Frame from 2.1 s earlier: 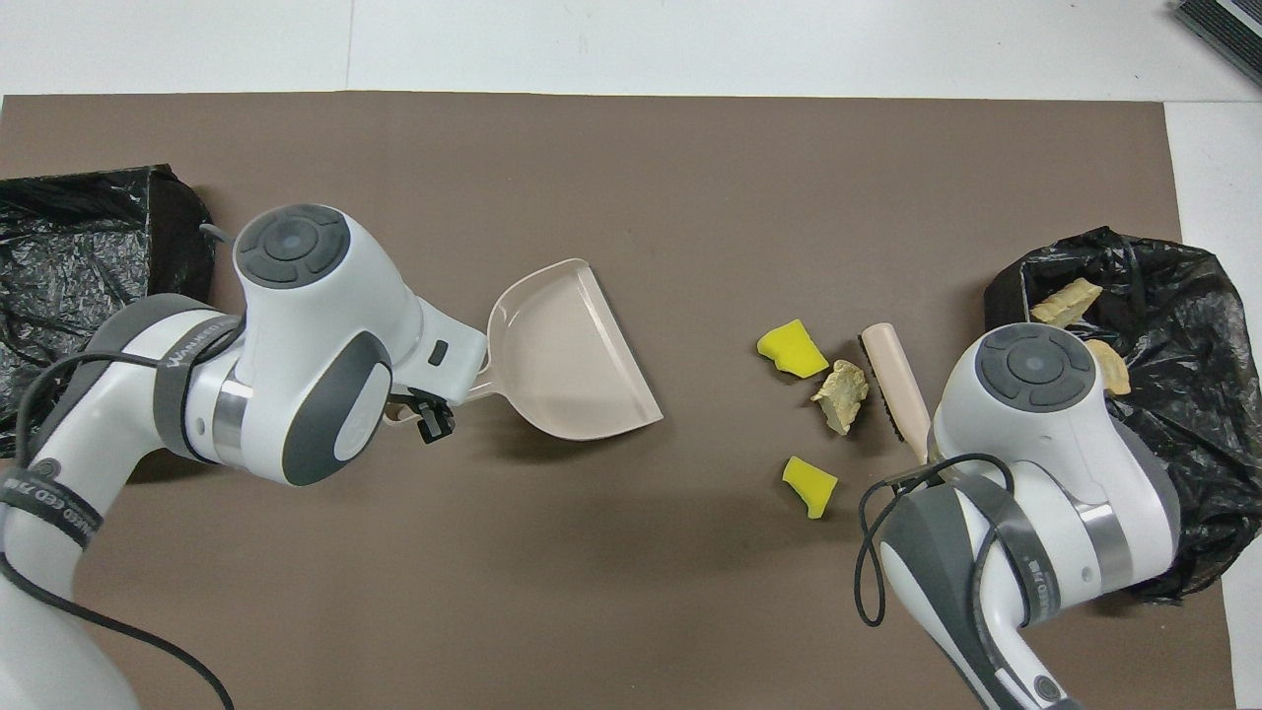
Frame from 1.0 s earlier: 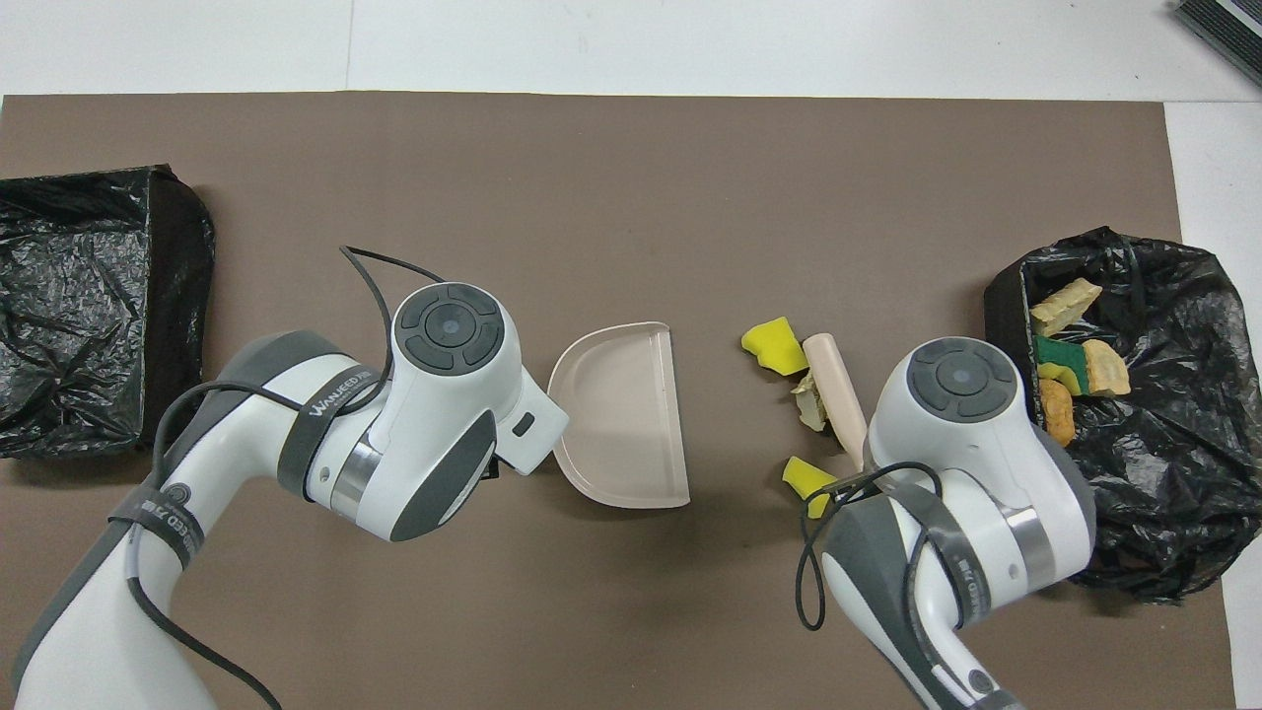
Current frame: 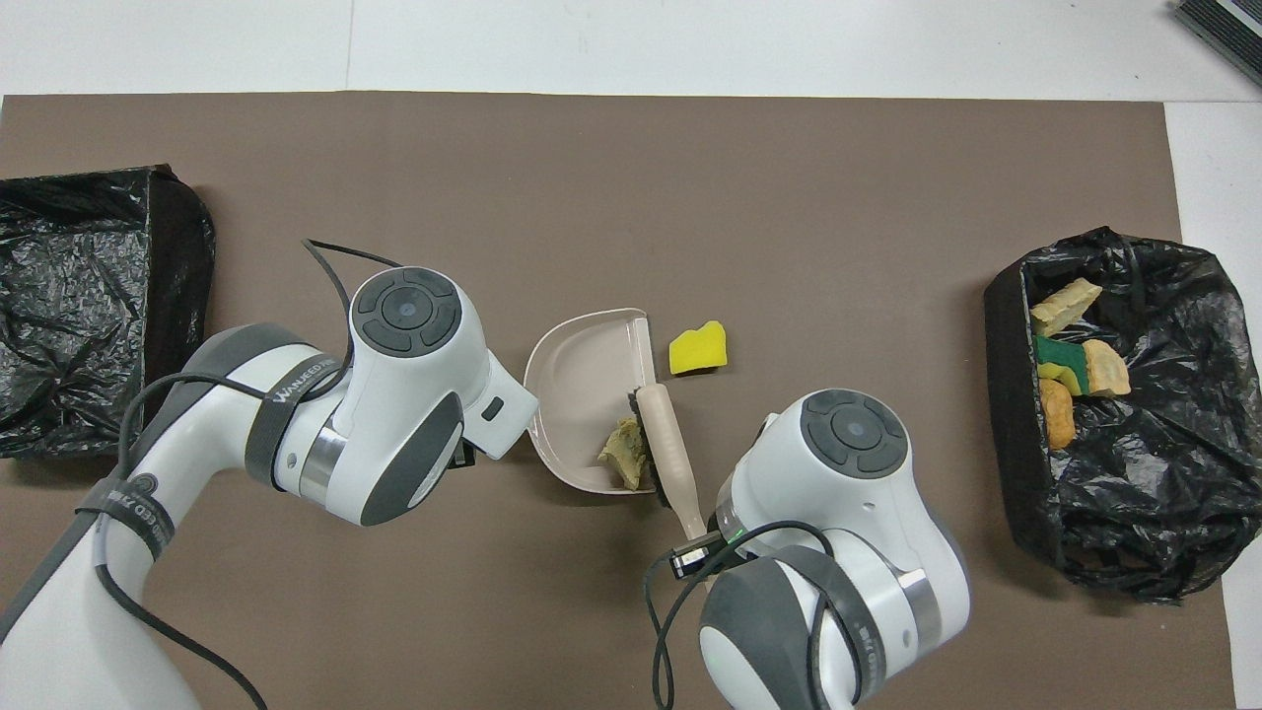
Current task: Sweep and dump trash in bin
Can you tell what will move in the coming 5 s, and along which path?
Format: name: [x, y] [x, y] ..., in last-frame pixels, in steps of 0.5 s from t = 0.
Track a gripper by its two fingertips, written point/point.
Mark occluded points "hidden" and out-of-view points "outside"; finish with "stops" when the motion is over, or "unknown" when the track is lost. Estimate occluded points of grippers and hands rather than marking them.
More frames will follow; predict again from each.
beige dustpan: [574, 406] [575, 406] [578, 404] [578, 404] [578, 404] [578, 404] [578, 404] [578, 404] [578, 404] [576, 402] [548, 381]
beige hand brush: [688, 499] [750, 511] [891, 544] [800, 538] [685, 520] [664, 485] [772, 407] [840, 365] [751, 415] [685, 454] [749, 452]
yellow sponge piece: [698, 349] [698, 349] [698, 349] [698, 349] [698, 349] [698, 349] [698, 349] [698, 349] [671, 368] [612, 397] [587, 380]
yellow sponge piece: hidden hidden [793, 490] [759, 481] [647, 460] [593, 455] [601, 454] [601, 454] [601, 454] [598, 456] [573, 436]
croissant piece: [625, 454] [627, 451] [633, 448] [631, 446] [613, 435] [566, 406] [566, 406] [566, 406] [565, 406] [560, 406] [534, 388]
robot's right gripper: [720, 566]/[701, 572] [876, 564]/[853, 570] [927, 613]/[905, 614] [804, 599]/[784, 599] [676, 585]/[657, 585] [689, 557]/[668, 562] [842, 443]/[824, 456] [880, 403]/[864, 416] [782, 456]/[766, 466] [712, 504]/[694, 511] [795, 508]/[772, 514]

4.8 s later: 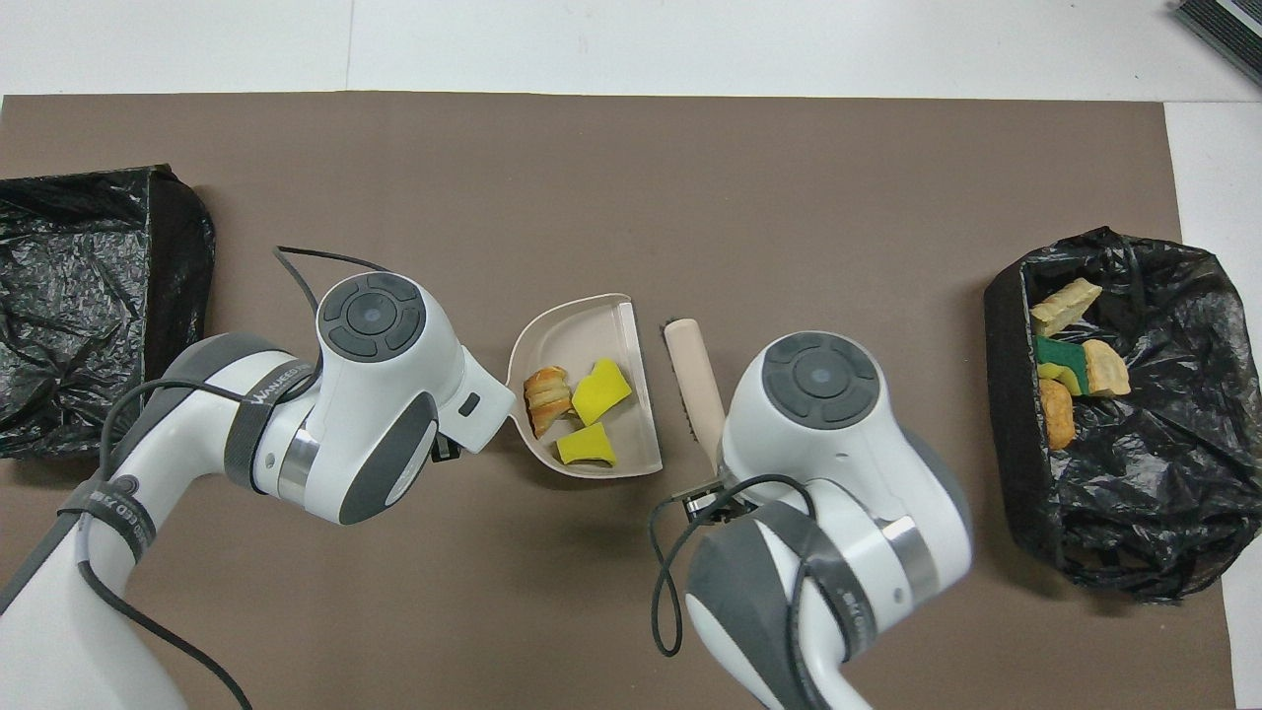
beige dustpan: [562, 392] [525, 362] [504, 350] [354, 310] [203, 303] [97, 325] [11, 331] [10, 321] [5, 303] [5, 292] [24, 282]
beige hand brush: [716, 446] [805, 463] [824, 479] [695, 558] [656, 569] [643, 570] stops
yellow sponge piece: [601, 391] [563, 362] [545, 348] [400, 312] [254, 306] [144, 328] [48, 331] [67, 326] [101, 330] stops
yellow sponge piece: [586, 446] [550, 419] [529, 409] [381, 378] [236, 375] [127, 397] [33, 400] [28, 387] [59, 376] stops
croissant piece: [548, 398] [509, 371] [490, 361] [345, 324] [200, 321] [91, 343] hidden [6, 312] [47, 315] [56, 317] hidden
robot's left gripper: [455, 421]/[451, 397] [413, 398]/[409, 373] [337, 380]/[335, 353] [213, 346]/[212, 318] [81, 339]/[80, 310] outside outside outside outside outside outside
robot's right gripper: [746, 506]/[726, 512] [844, 526]/[822, 530] [809, 579]/[786, 582] [695, 634]/[672, 636] [679, 642]/[657, 643] [660, 635]/[639, 637] [654, 629]/[634, 630] [673, 618]/[605, 622] [765, 507]/[679, 514] [948, 399]/[857, 391] [1141, 354]/[1033, 342]

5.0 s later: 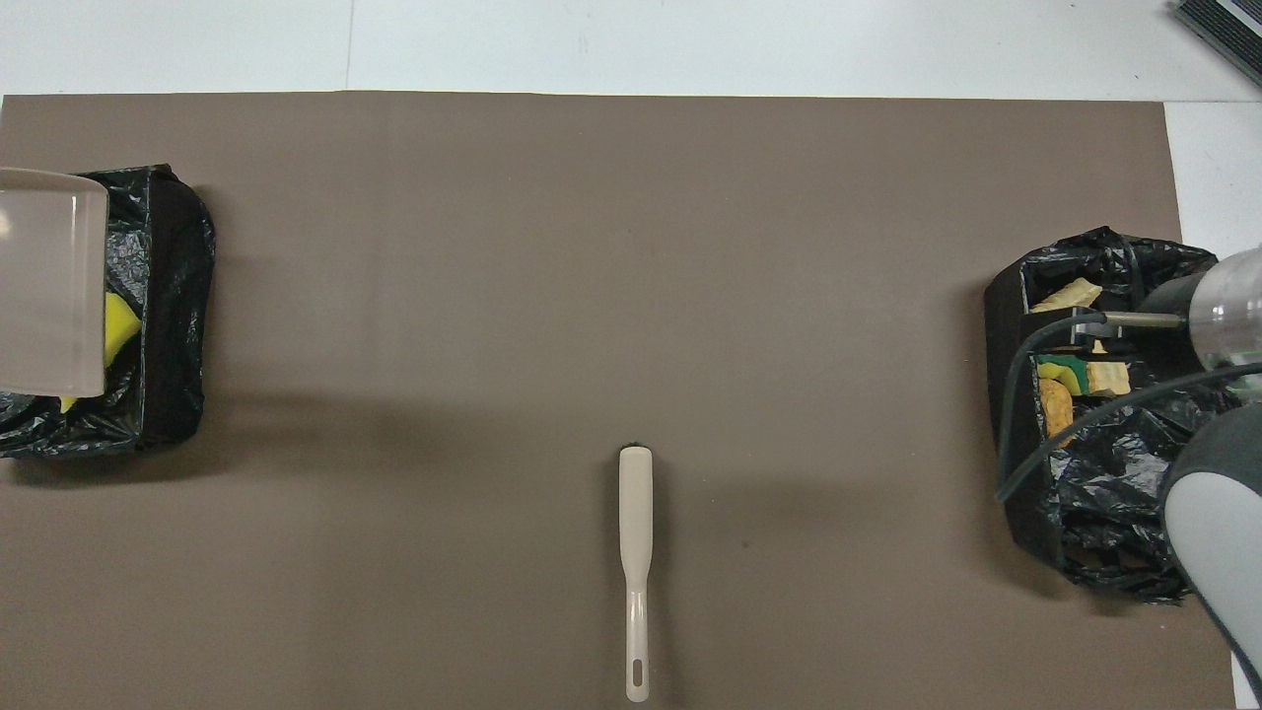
beige dustpan: [16, 284] [124, 262] [272, 246] [440, 252] [567, 267] [622, 281] [631, 285] stops
robot's left gripper: outside outside [170, 343]/[145, 325] [391, 358]/[365, 349] [571, 377]/[545, 374] [637, 382]/[613, 382] [613, 358]/[540, 365] [459, 335]/[377, 337] [264, 353]/[174, 348] [172, 364]/[69, 357] [164, 362]/[59, 354]
robot's right gripper: [1130, 354]/[1025, 342] [1201, 366]/[1085, 353] [1207, 369]/[1093, 353] stops

